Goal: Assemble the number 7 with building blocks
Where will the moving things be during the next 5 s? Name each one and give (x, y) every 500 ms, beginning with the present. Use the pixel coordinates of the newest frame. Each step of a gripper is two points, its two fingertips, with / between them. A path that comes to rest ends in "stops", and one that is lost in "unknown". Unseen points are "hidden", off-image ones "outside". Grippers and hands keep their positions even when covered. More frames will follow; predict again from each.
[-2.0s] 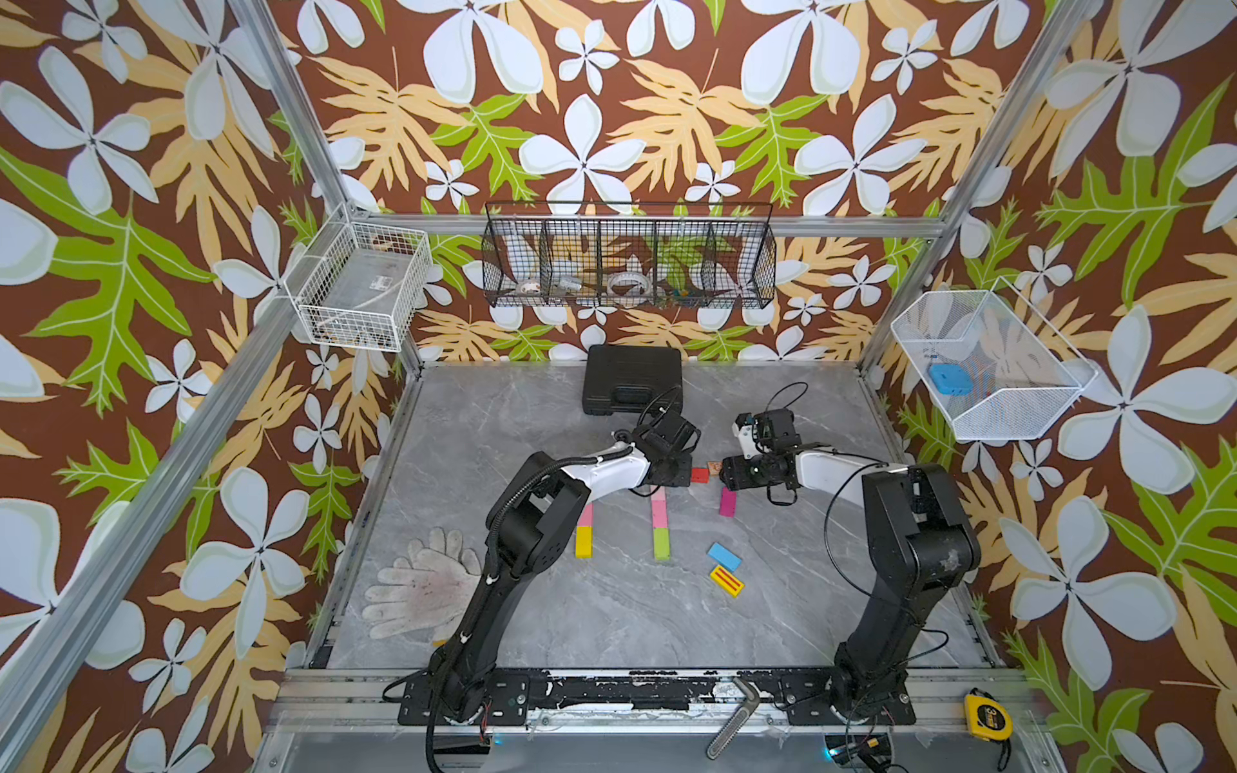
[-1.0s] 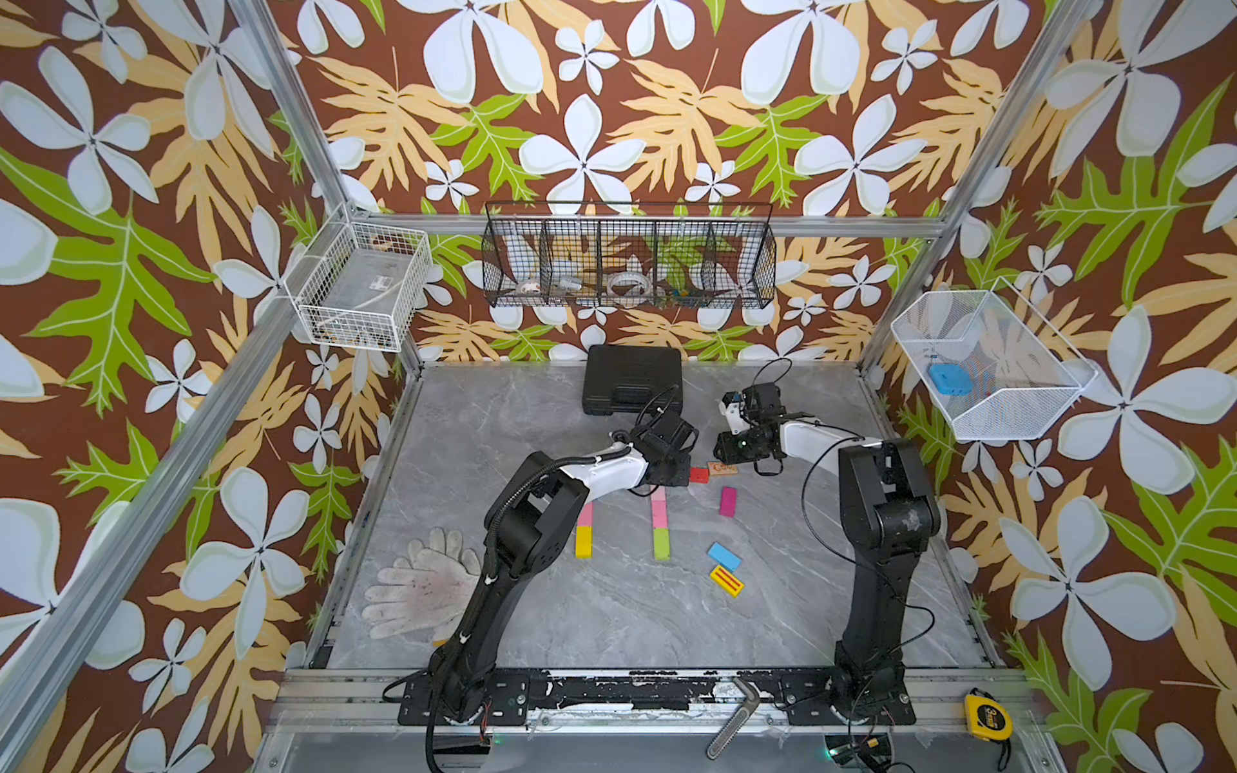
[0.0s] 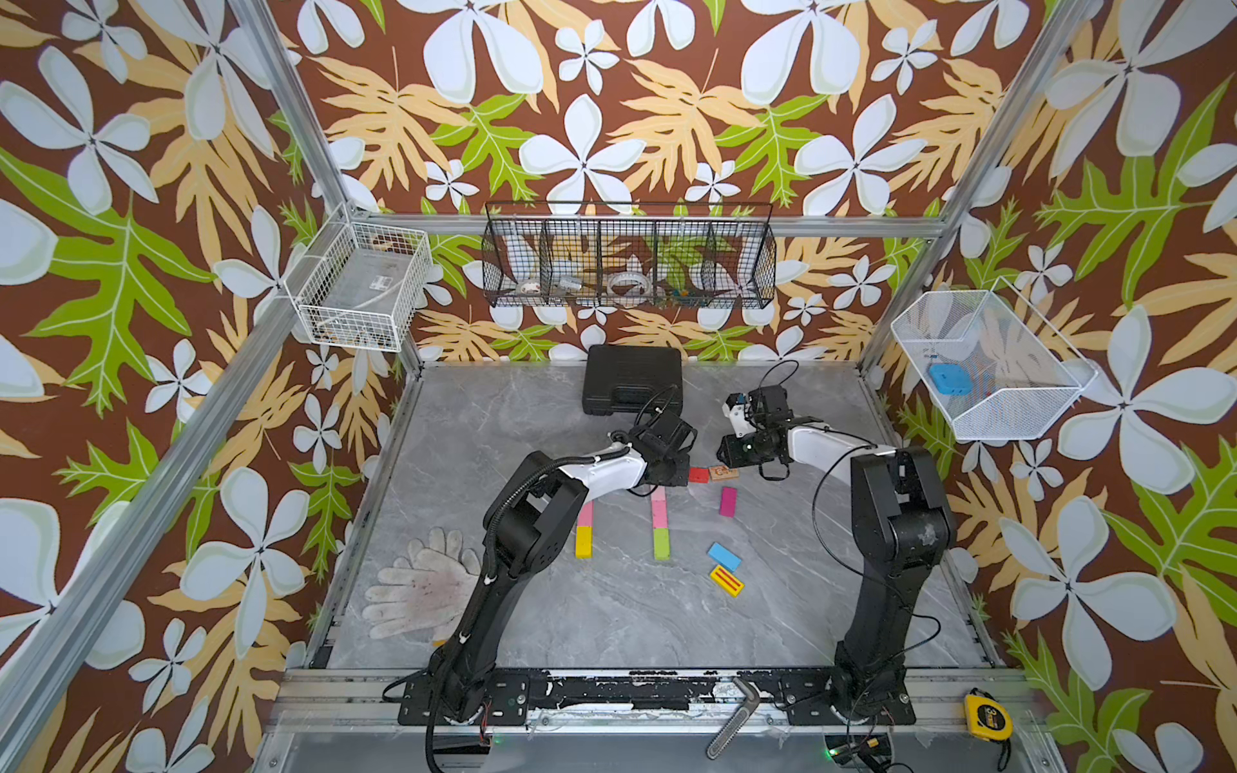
robot's right gripper: (719, 456)/(731, 454) (738, 464)/(751, 463) (740, 469)/(754, 468) (738, 472)/(752, 471) (738, 474)/(751, 473) (738, 474)/(751, 473) (744, 472)/(757, 471) (742, 475)/(762, 473) (722, 494)/(746, 491) (723, 503)/(743, 500) (728, 504)/(743, 502)

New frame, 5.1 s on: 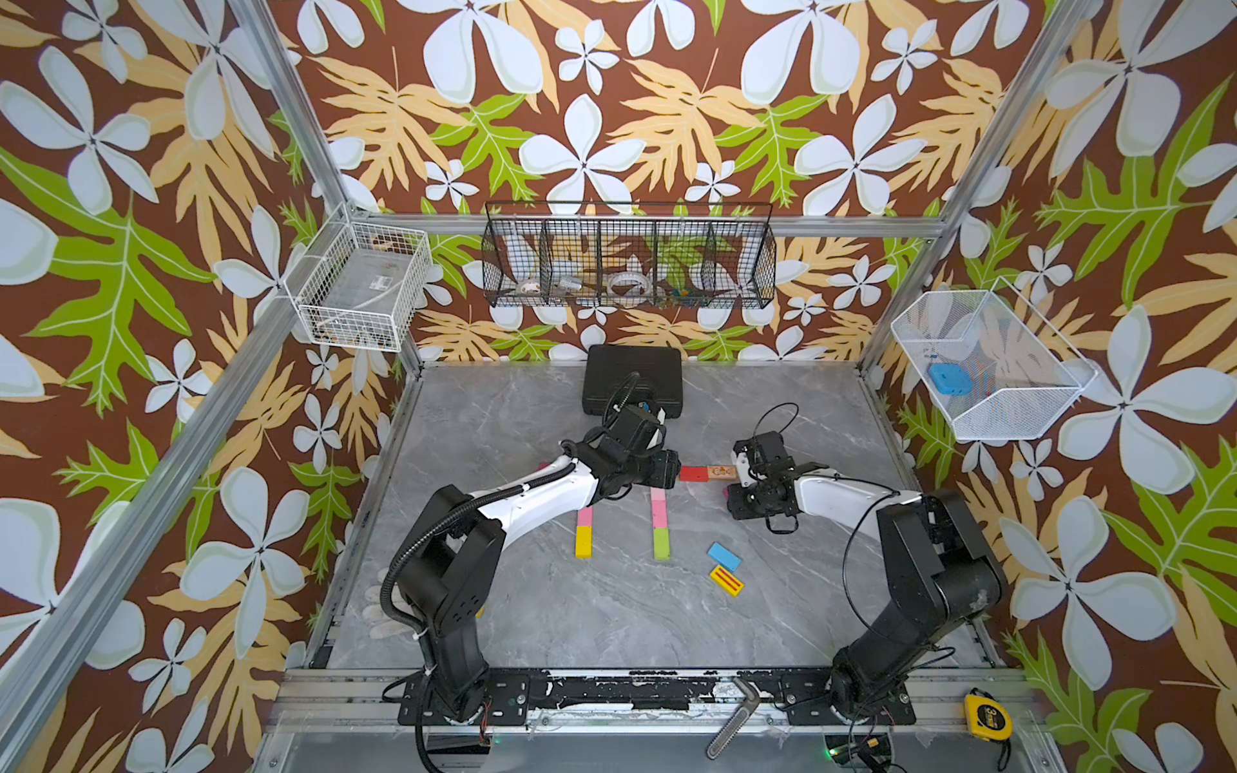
robot's left gripper: (650, 462)/(679, 467) (630, 458)/(665, 466) (629, 454)/(664, 462) stops
robot's right gripper: (729, 506)/(744, 505) (735, 514)/(747, 514) (731, 506)/(743, 507) (728, 502)/(743, 503) (730, 528)/(752, 526) (708, 549)/(728, 542) (716, 554)/(733, 548) (726, 555)/(745, 551) (738, 549)/(750, 548) (738, 535)/(749, 533) (736, 528)/(747, 527)

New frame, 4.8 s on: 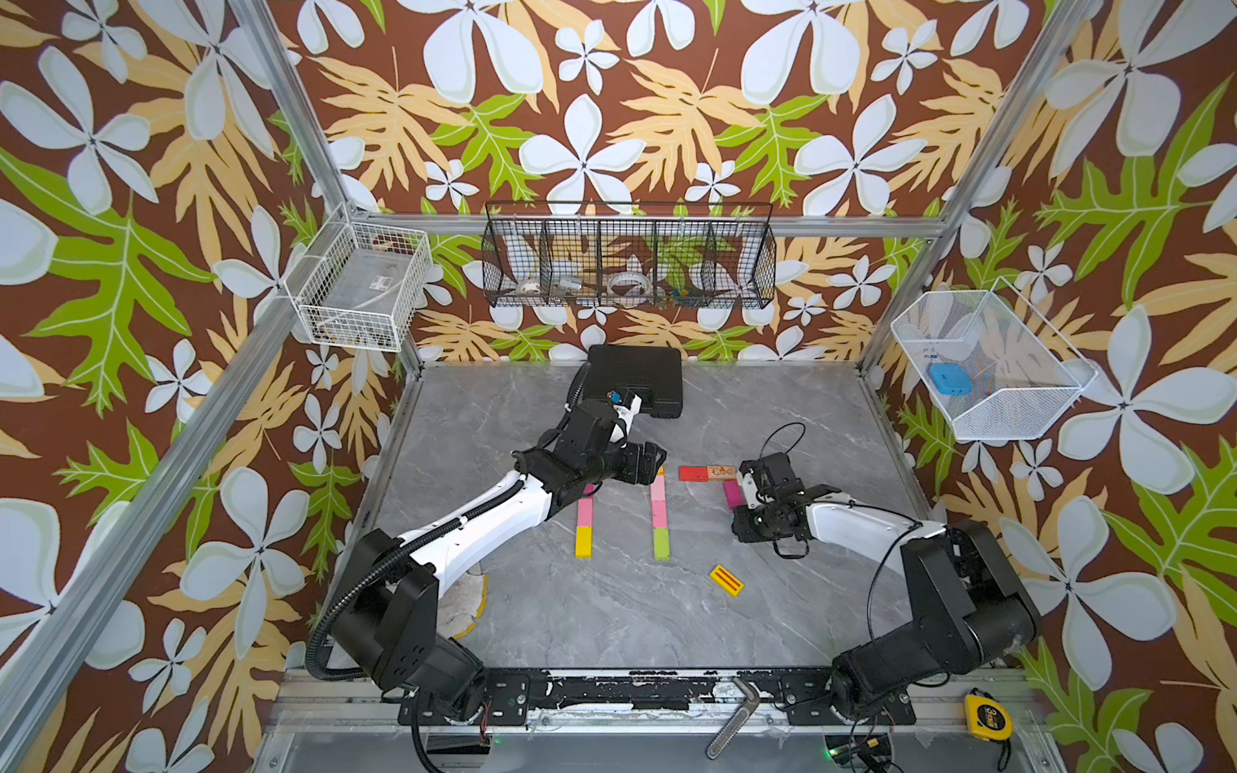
yellow block with red stripes: (727, 580) (727, 580) (727, 580) (727, 580) (727, 580) hidden hidden hidden hidden (748, 547) (748, 547)
robot's right gripper: (736, 529)/(747, 528) (735, 524)/(746, 523) (734, 521)/(745, 520) (736, 524)/(752, 523) (720, 550)/(746, 545) (710, 578)/(734, 571) (738, 564)/(751, 563) (745, 555)/(758, 555) (741, 544)/(755, 544) (762, 520)/(779, 522) (760, 517)/(777, 517)

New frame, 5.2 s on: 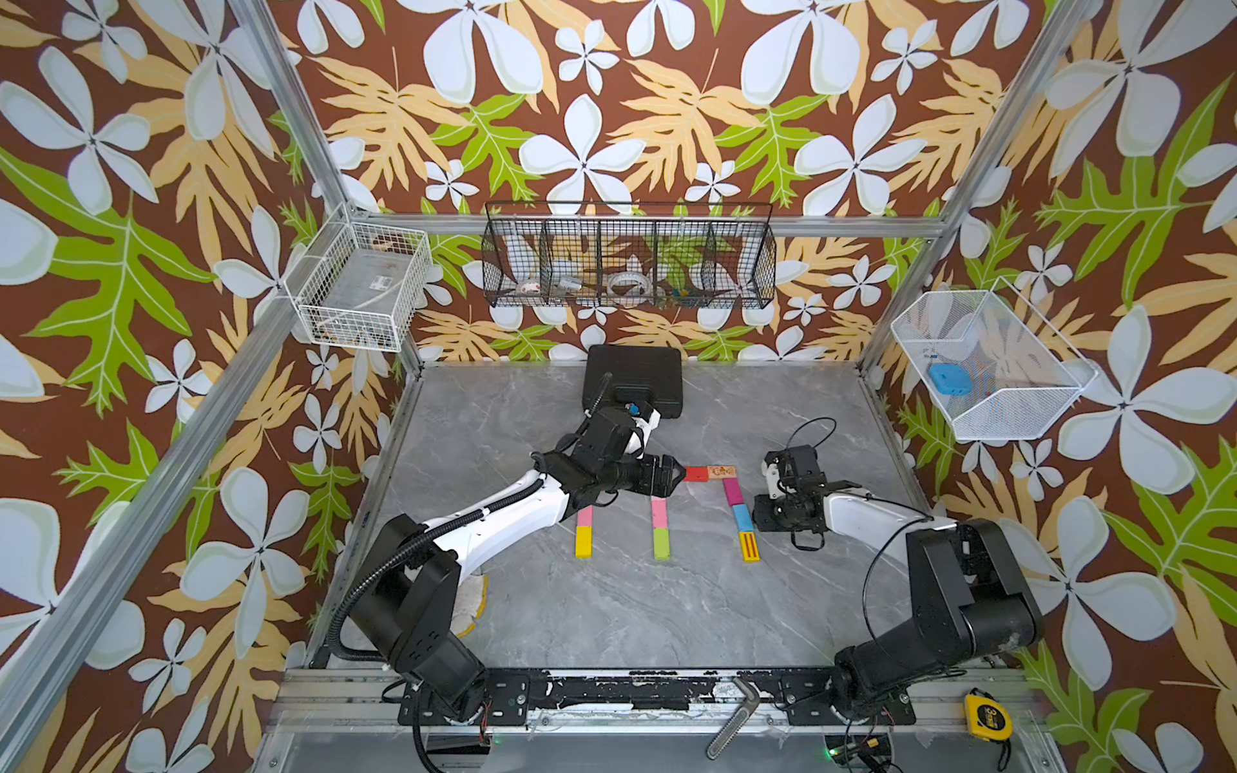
robot's right gripper: (754, 518)/(771, 517) (749, 518)/(766, 517) (753, 519)/(771, 519) (755, 538)/(774, 539) (758, 542)/(778, 544) (757, 548)/(778, 550) (754, 548)/(775, 549) (751, 563)/(772, 565) (751, 572)/(771, 574) (748, 566)/(768, 567) (747, 560)/(767, 561)

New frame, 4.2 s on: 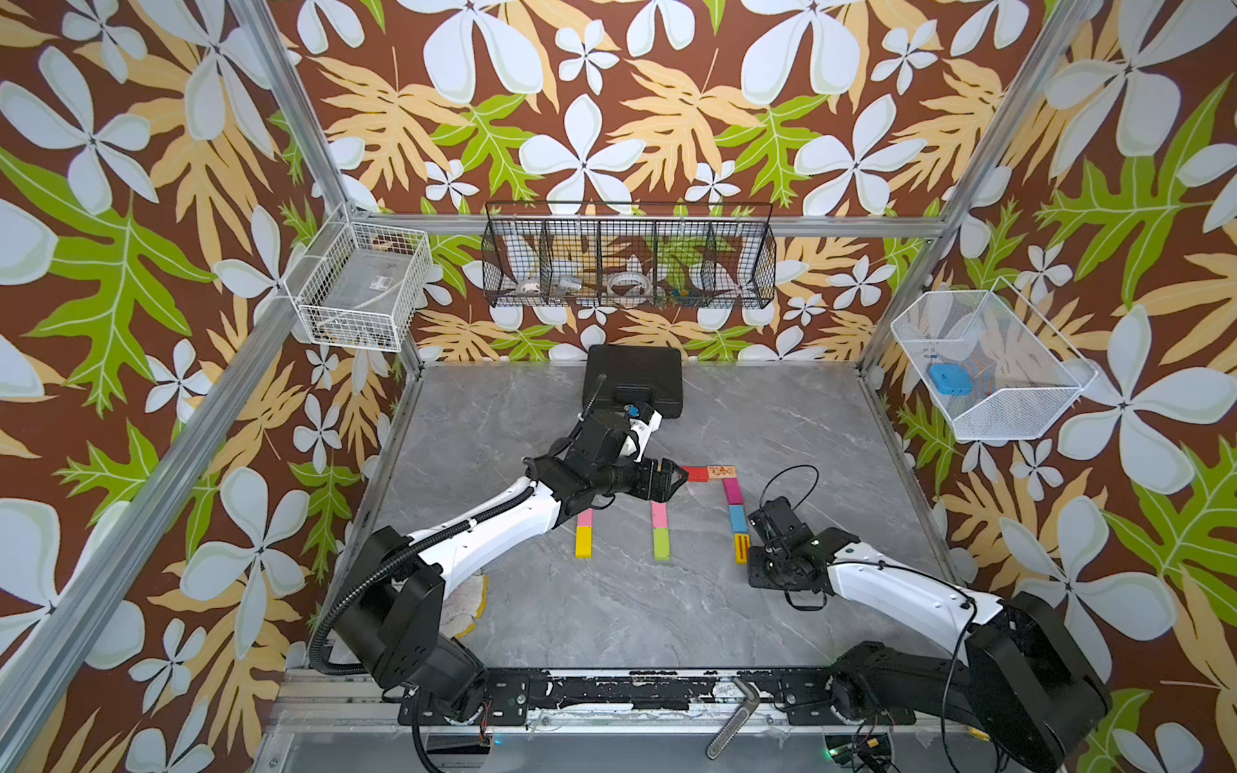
robot's left gripper: (653, 467)/(687, 477) (653, 466)/(687, 477) (654, 464)/(689, 475) (662, 463)/(688, 468) (681, 470)/(684, 470) (681, 466)/(682, 466) (670, 466)/(671, 466) stops
robot's right gripper: (751, 572)/(771, 573) (747, 564)/(767, 565) (745, 557)/(765, 557) (756, 482)/(775, 483) (742, 459)/(757, 457) (714, 469)/(724, 467) (695, 488)/(704, 487) (689, 486)/(698, 485) (687, 484)/(696, 483) stops

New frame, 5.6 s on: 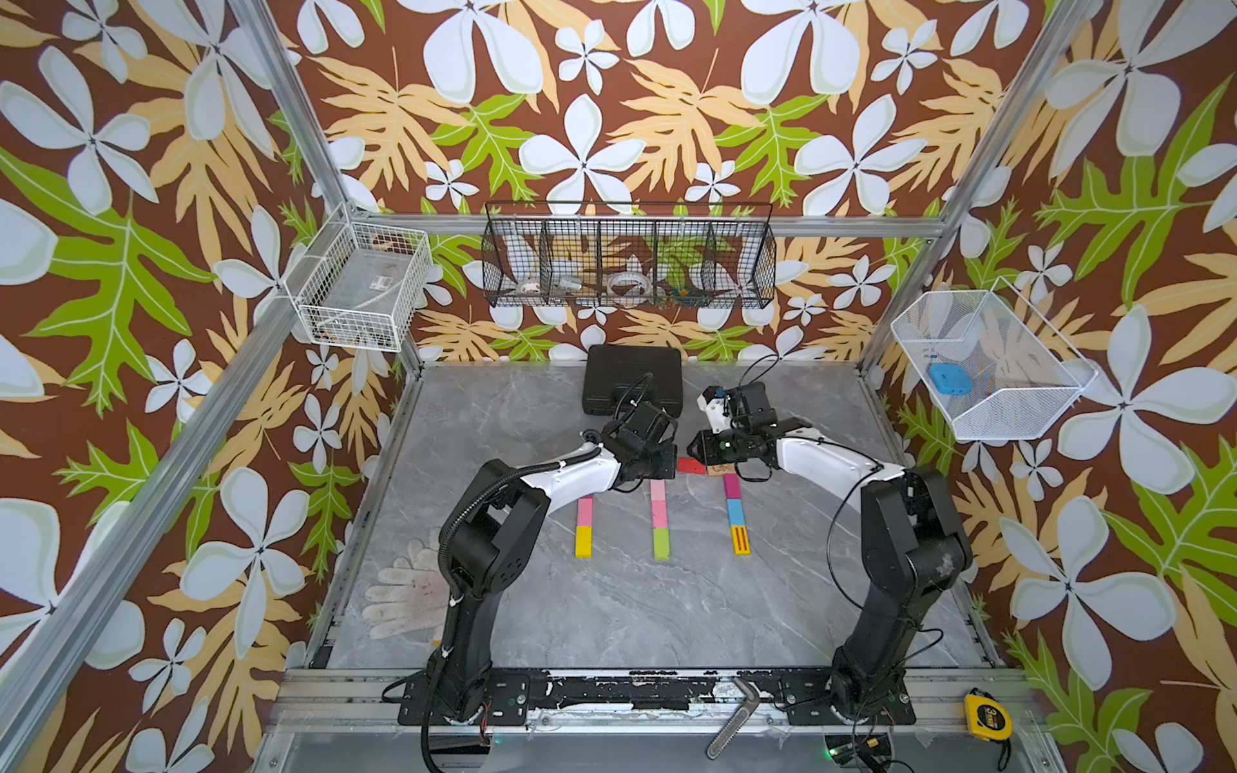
robot's right gripper: (688, 451)/(697, 450) (734, 452)/(744, 452) (749, 464)/(758, 464) (748, 467)/(758, 467) (743, 463)/(753, 463) stops

